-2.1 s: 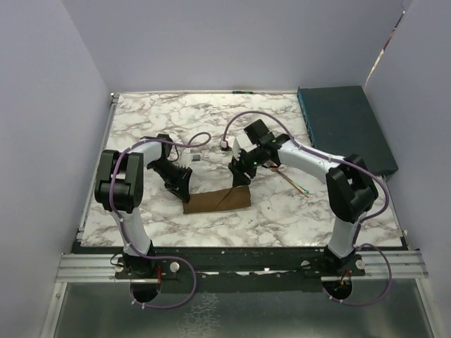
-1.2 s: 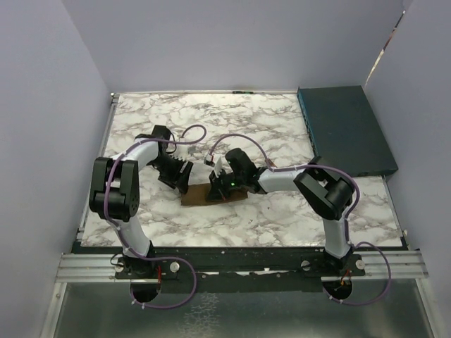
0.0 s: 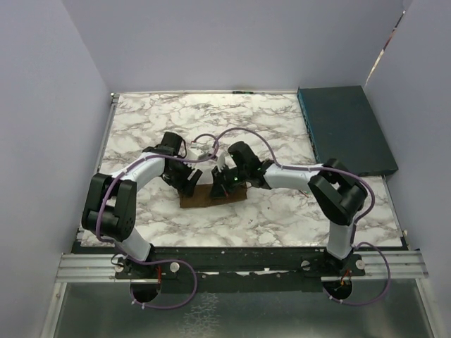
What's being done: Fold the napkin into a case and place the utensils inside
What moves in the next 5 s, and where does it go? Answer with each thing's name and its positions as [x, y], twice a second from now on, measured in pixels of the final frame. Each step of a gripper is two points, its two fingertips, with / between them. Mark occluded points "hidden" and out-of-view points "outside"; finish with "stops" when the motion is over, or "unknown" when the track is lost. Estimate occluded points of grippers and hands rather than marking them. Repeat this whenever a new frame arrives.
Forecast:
copper fork: [287, 179] hidden [287, 179] [287, 179] [280, 184] [262, 165] [243, 145] [229, 133] [227, 142] [225, 151] [225, 161]
robot's left gripper: [181, 185]/[192, 194] [179, 182]/[195, 194] [175, 145]/[194, 159] [165, 134]/[184, 150] [165, 131]/[185, 146] [167, 130]/[189, 142] [201, 137]/[218, 149] [219, 148]/[230, 156] [221, 156]/[221, 156] [216, 171]/[217, 172] [214, 180]/[214, 180]
robot's right gripper: [210, 196]/[210, 196] [226, 185]/[238, 172] [268, 157]/[287, 156] [277, 174]/[284, 173] [279, 174]/[279, 174] [268, 161]/[268, 161] [245, 129]/[245, 129] [230, 121]/[230, 121] [226, 128]/[232, 131] [242, 156]/[250, 144] [246, 156]/[253, 144]

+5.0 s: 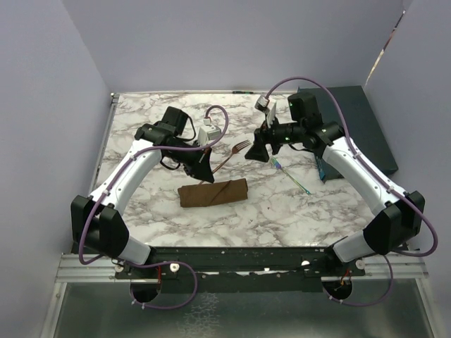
copper fork: [225, 161] [223, 165] [227, 164] [234, 171] [242, 185] [240, 190] [234, 191] [228, 188] [222, 187] [218, 187] [214, 188]
robot's left gripper: [214, 180]/[214, 180] [214, 182]/[214, 182] [210, 177]/[214, 183] [191, 167]/[198, 174] [180, 187]/[182, 189] [176, 194]/[177, 196] [176, 195]/[177, 196] [178, 196]/[179, 197] [181, 197]/[181, 198] stops
robot's right gripper: [246, 156]/[253, 144] [240, 151]/[243, 144] [243, 151]/[243, 151] [266, 182]/[266, 182] [265, 184]/[265, 184] [259, 188]/[259, 188] [253, 189]/[253, 189] [249, 188]/[249, 188] [241, 184]/[241, 184] [238, 187]/[238, 187] [232, 186]/[233, 186]

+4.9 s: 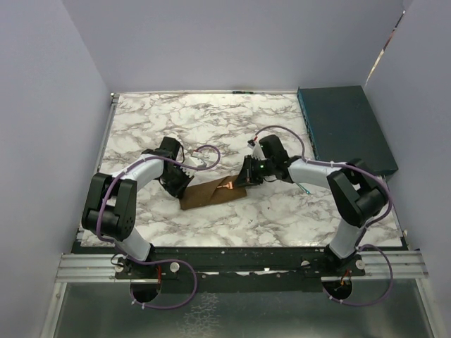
robot's right gripper: [233, 186]/[234, 186] [228, 188]/[236, 189] [239, 185]/[248, 184] [244, 191]/[250, 191] [245, 189]/[245, 189] [243, 186]/[246, 186] [242, 187]/[246, 187] [244, 197]/[248, 197] [240, 197]/[245, 197] [240, 197]/[245, 197] [241, 193]/[242, 193]

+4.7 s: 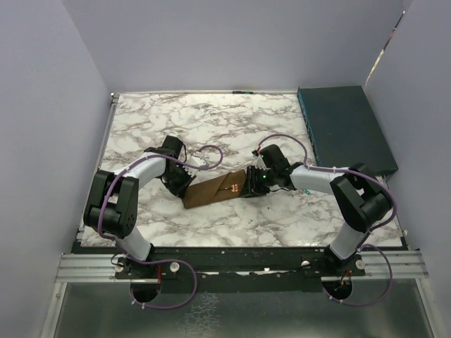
robot's right gripper: [240, 195]/[245, 195] [241, 193]/[241, 193] [239, 186]/[239, 186] [238, 188]/[242, 188] [240, 189]/[245, 189] [241, 188]/[246, 188] [241, 183]/[244, 183] [242, 181]/[243, 181] [237, 177]/[239, 177] [234, 180]/[241, 180] [254, 162]/[272, 161]

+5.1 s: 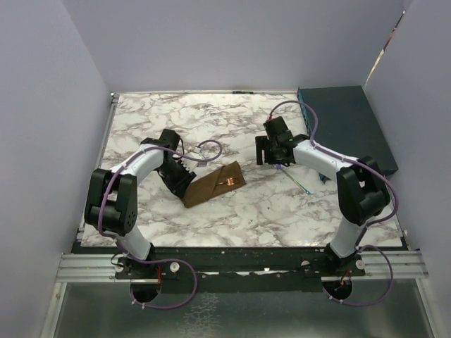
iridescent fork: [290, 176] [290, 175] [283, 180] [269, 154] [228, 134] [226, 137] [224, 141] [220, 138] [204, 122] [197, 113] [196, 111]
robot's left gripper: [180, 192]/[183, 197] [175, 170]/[185, 181] [173, 143]/[189, 156] [188, 148]/[201, 159] [218, 153]/[226, 165] [217, 153]/[219, 172] [220, 159]/[219, 181] [221, 165]/[221, 165] [190, 119]/[190, 120] [170, 95]/[170, 95] [169, 91]/[169, 91]
robot's right gripper: [259, 162]/[277, 161] [266, 161]/[280, 159] [273, 157]/[273, 157] [262, 134]/[262, 134] [238, 112]/[238, 112] [237, 124]/[237, 124] [233, 119]/[233, 119] [231, 117]/[231, 117] [236, 104]/[246, 107] [225, 108]/[234, 115] [218, 111]/[224, 118]

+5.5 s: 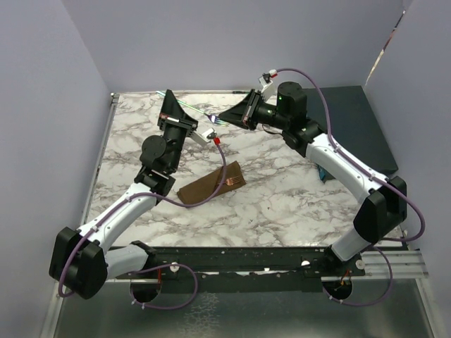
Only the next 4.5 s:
iridescent fork: [195, 109] [217, 118] [240, 127] [255, 141] [257, 158] [253, 171] [243, 172] [230, 173] [219, 177] [214, 178]
robot's left gripper: [170, 91]/[170, 91] [176, 108]/[173, 119] [175, 113]/[182, 140] [165, 168]/[172, 188] [168, 182]/[173, 199] [176, 183]/[180, 197] [177, 185]/[181, 197] [177, 185]/[180, 196] stops
robot's right gripper: [219, 117]/[219, 117] [221, 115]/[221, 115] [253, 121]/[253, 121] [280, 138]/[280, 138] [276, 157]/[276, 157] [271, 162]/[271, 162] [262, 161]/[262, 161] [246, 161]/[246, 161] [236, 166]/[236, 166] [231, 171]/[231, 171]

